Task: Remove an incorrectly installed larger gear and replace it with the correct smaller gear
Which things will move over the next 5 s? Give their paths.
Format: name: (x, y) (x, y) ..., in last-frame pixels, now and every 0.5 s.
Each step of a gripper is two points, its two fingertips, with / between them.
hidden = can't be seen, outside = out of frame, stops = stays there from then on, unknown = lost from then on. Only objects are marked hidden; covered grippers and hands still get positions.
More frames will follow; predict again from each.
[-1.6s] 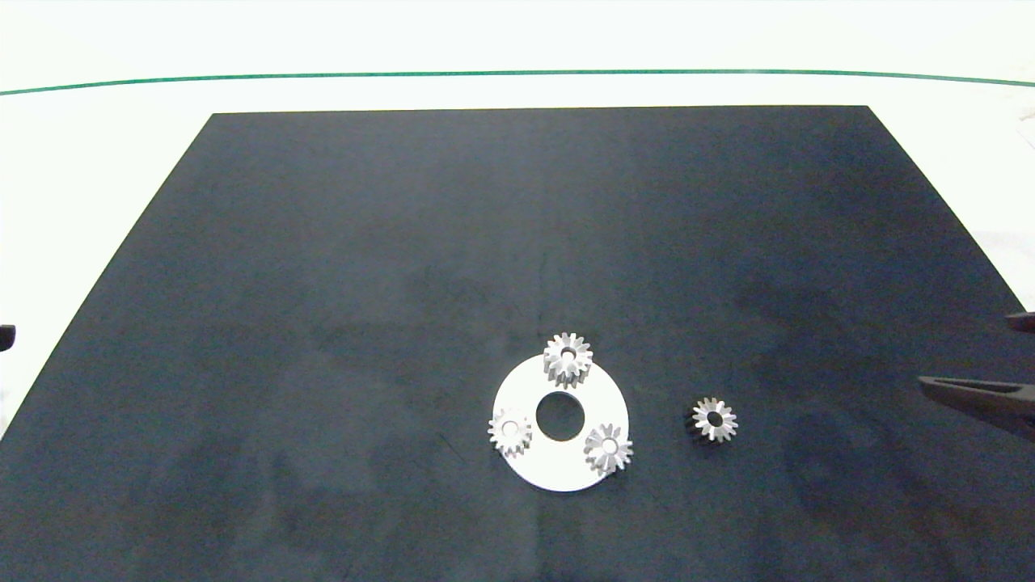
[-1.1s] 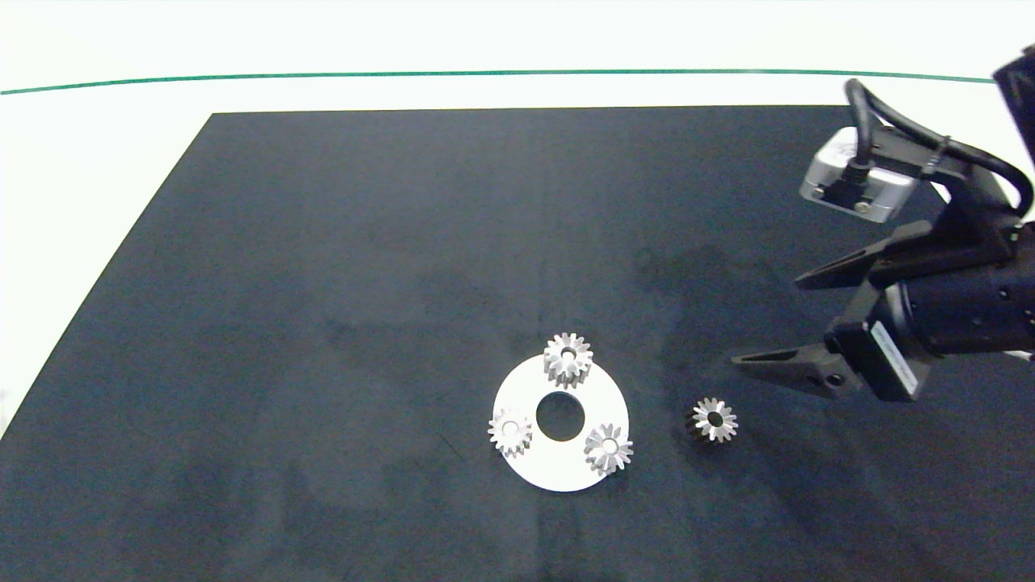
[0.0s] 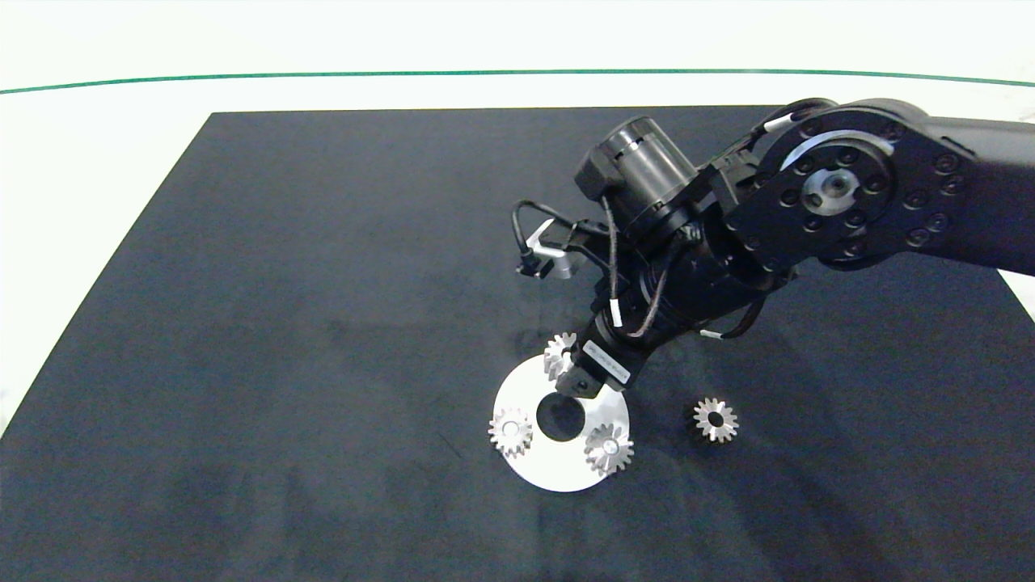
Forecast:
robot's right gripper: (559, 380)/(606, 309) (546, 403)/(587, 339) (548, 381)/(585, 329) (549, 375)/(579, 334) (551, 374)/(573, 344) (555, 369)/(569, 350) (562, 353)/(577, 333) (536, 366)/(592, 296) (528, 385)/(586, 315) (527, 374)/(586, 308) (532, 371)/(583, 317)

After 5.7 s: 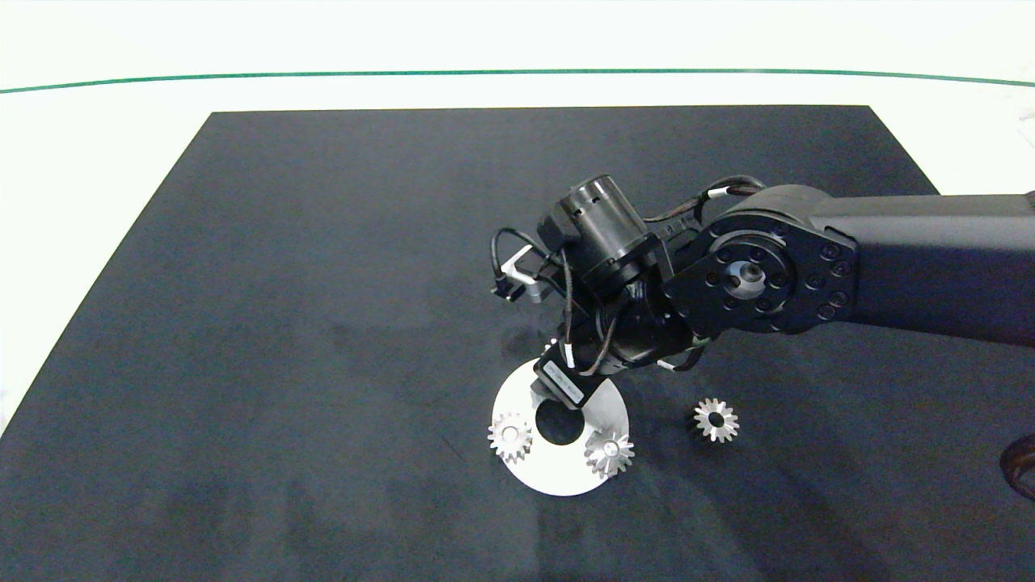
robot's right gripper: (536, 378)/(573, 336) (539, 377)/(567, 345) (543, 374)/(563, 351) (538, 374)/(558, 351) (540, 375)/(560, 350) (524, 389)/(584, 317) (535, 392)/(595, 320) (531, 402)/(590, 332) (529, 403)/(586, 337) (533, 403)/(586, 340) (538, 401)/(582, 349)

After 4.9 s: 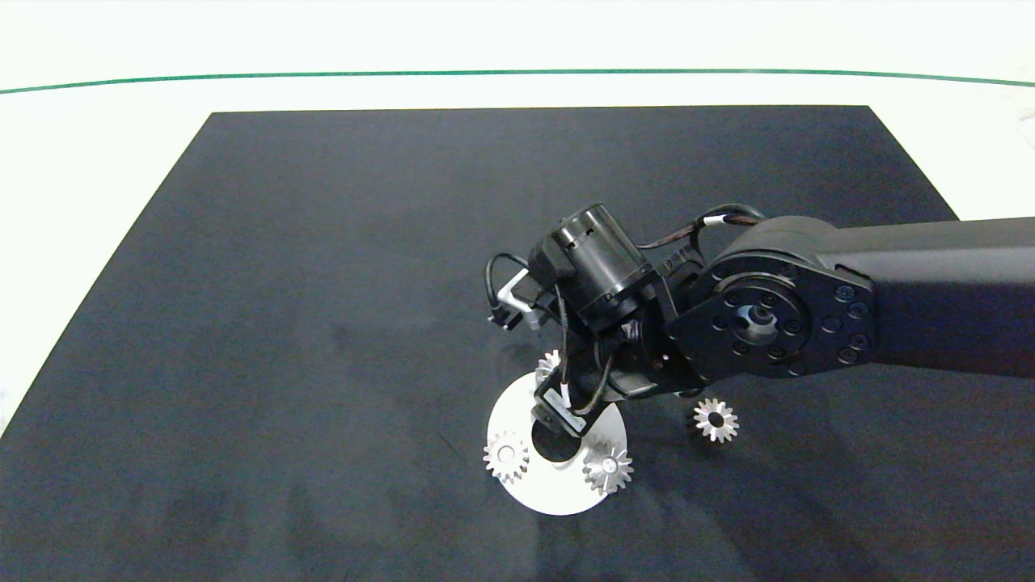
larger silver gear: (560, 377) (560, 377) (560, 377) (563, 373) (567, 368) (591, 349) (623, 323) (648, 331) stops
robot's right gripper: (538, 402)/(583, 348) (541, 397)/(578, 354) (546, 393)/(574, 359) (551, 389)/(570, 366) (559, 381)/(573, 363) (561, 366)/(577, 348) (611, 333)/(628, 319) (638, 337)/(655, 326) (625, 363)/(690, 318) (685, 443)/(751, 383) (677, 446)/(736, 396)

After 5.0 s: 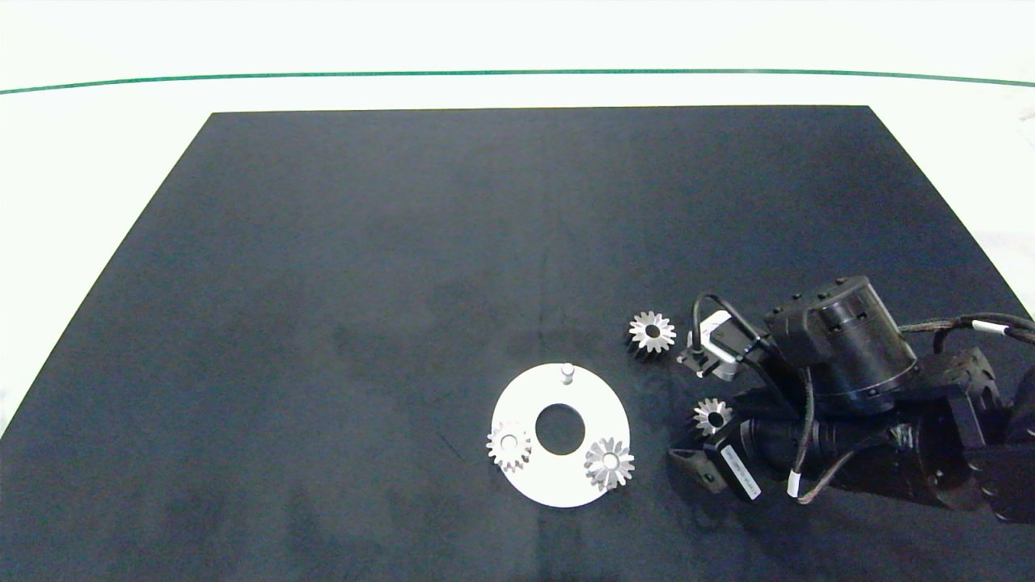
smaller silver gear: (713, 422) (713, 422) (713, 422) (713, 422) (715, 419) (681, 377) (642, 360) (609, 361) (576, 362) (570, 365) (569, 371)
robot's right gripper: (677, 446)/(736, 396) (680, 432)/(730, 391) (687, 428)/(725, 396) (691, 429)/(719, 405) (697, 427)/(715, 411) (679, 378)/(698, 359) (592, 357)/(611, 339) (568, 371)/(586, 352) (561, 366)/(579, 349) (557, 371)/(576, 354) (533, 394)/(597, 334)

